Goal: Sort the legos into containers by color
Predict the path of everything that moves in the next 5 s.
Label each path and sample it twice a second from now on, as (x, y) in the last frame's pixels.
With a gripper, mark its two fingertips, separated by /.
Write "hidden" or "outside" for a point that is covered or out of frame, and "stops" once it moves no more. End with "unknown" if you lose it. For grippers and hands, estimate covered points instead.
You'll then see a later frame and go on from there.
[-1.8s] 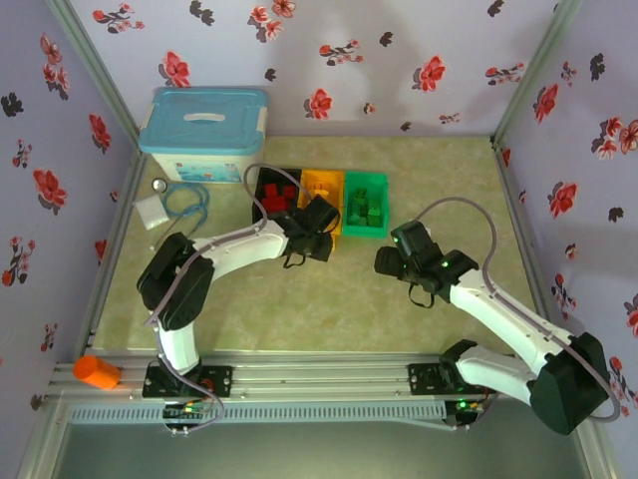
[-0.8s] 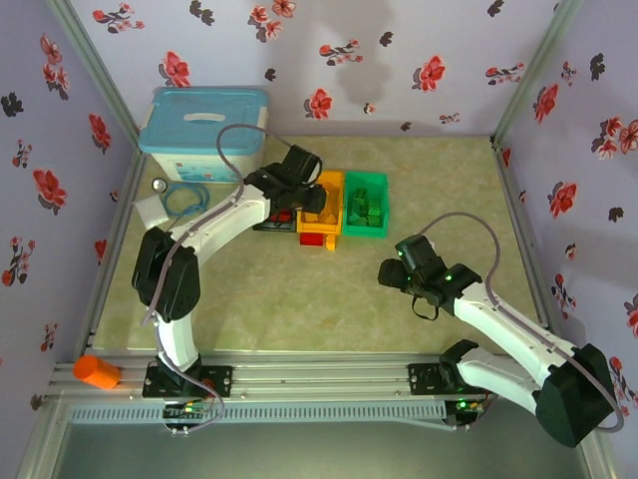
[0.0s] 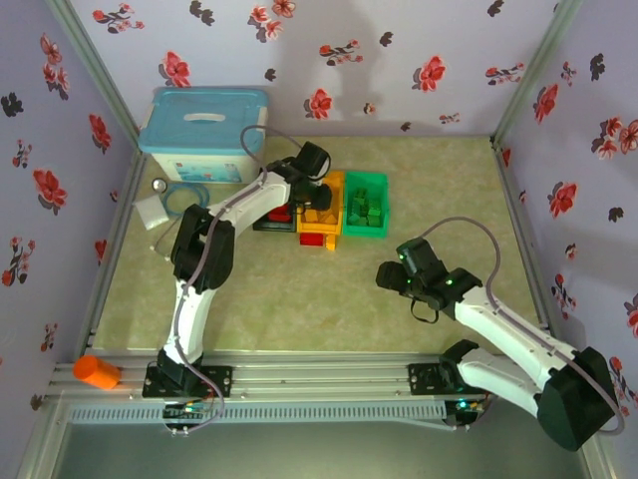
red lego brick: (312, 238) (312, 238) (312, 238) (312, 238) (312, 238) (311, 240) (309, 243) (306, 246) (299, 243) stops
small yellow lego brick: (331, 242) (331, 242) (331, 242) (331, 242) (331, 242) (331, 242) hidden hidden hidden hidden (323, 188)
robot's left gripper: (316, 202)/(324, 203) (315, 202)/(327, 203) (299, 208)/(312, 210) (267, 257)/(281, 258) (252, 278)/(266, 278) (250, 283)/(263, 282) (249, 283)/(263, 282) stops
robot's right gripper: (385, 274)/(408, 282) (384, 276)/(407, 284) (381, 272)/(404, 280) (356, 248)/(380, 253) (334, 240)/(356, 243) (324, 240)/(343, 241) (324, 241)/(337, 241) (332, 248)/(343, 249) (330, 249)/(337, 249) (321, 205)/(329, 205) (316, 181)/(341, 182)

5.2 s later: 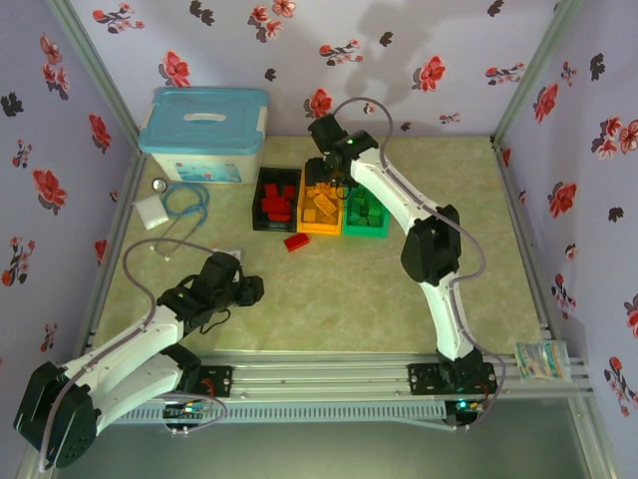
robot's left gripper: (244, 285)/(259, 284) (251, 263)/(276, 264) (271, 239)/(298, 244) (280, 235)/(305, 242) (292, 241)/(314, 250) (301, 248)/(311, 252) (294, 244)/(314, 251) (304, 227)/(322, 231) (294, 243)/(314, 245) (300, 232)/(316, 234) (299, 239)/(308, 240)
robot's right gripper: (314, 181)/(343, 181) (331, 211)/(361, 212) (355, 245)/(387, 249) (373, 254)/(406, 261) (374, 252)/(405, 260) (375, 253)/(406, 260) (377, 256)/(408, 264) (380, 257)/(411, 266) stops

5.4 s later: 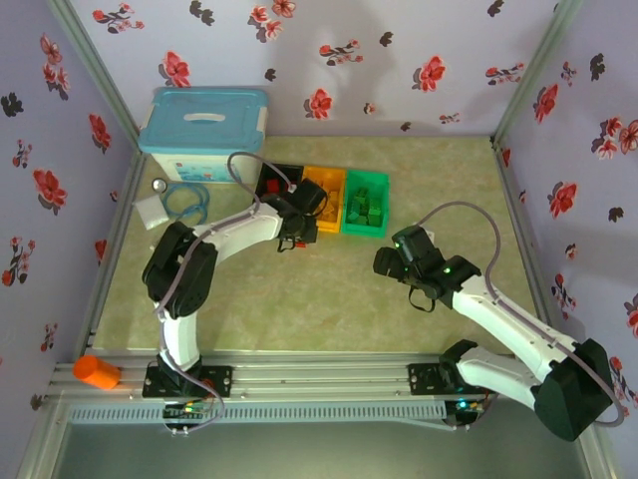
red lego brick: (301, 237) (287, 217) (281, 188) stops
robot's left gripper: (297, 232)/(306, 233) (280, 213)/(289, 214) (269, 174)/(278, 174) (269, 167)/(292, 168) (253, 176)/(281, 176) (221, 184)/(254, 187) (169, 214)/(213, 213) (159, 239)/(202, 235) (170, 251)/(211, 248) (175, 259)/(213, 259) (172, 251)/(210, 250)
robot's right gripper: (384, 260)/(413, 268) (384, 261)/(413, 269) (385, 260)/(414, 270) (386, 259)/(415, 268) (386, 258)/(417, 268) (397, 230)/(437, 235) (431, 231)/(475, 234) (456, 257)/(498, 267) (432, 263)/(473, 265) (439, 263)/(479, 270) (455, 260)/(492, 273)

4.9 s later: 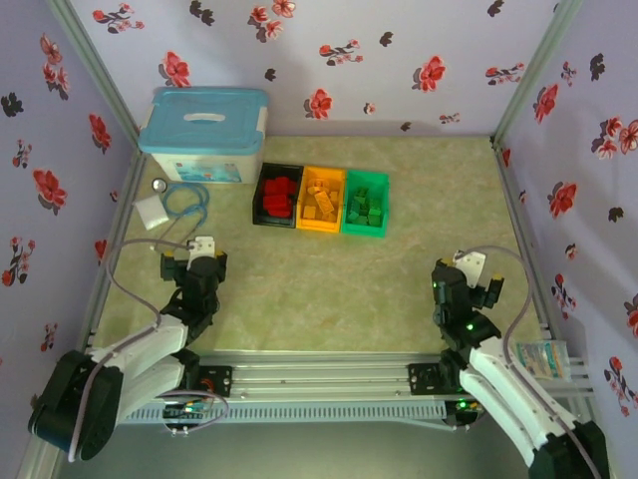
robot's left gripper: (172, 252)/(210, 251) (169, 243)/(206, 240) (172, 234)/(209, 231) (164, 236)/(202, 229) (173, 234)/(209, 230) (180, 229)/(216, 229) (171, 220)/(206, 217) stops
robot's right gripper: (454, 262)/(492, 275) (447, 242)/(482, 253) (444, 228)/(479, 241) (446, 225)/(480, 239) (436, 231)/(470, 241) (432, 217)/(466, 224) stops

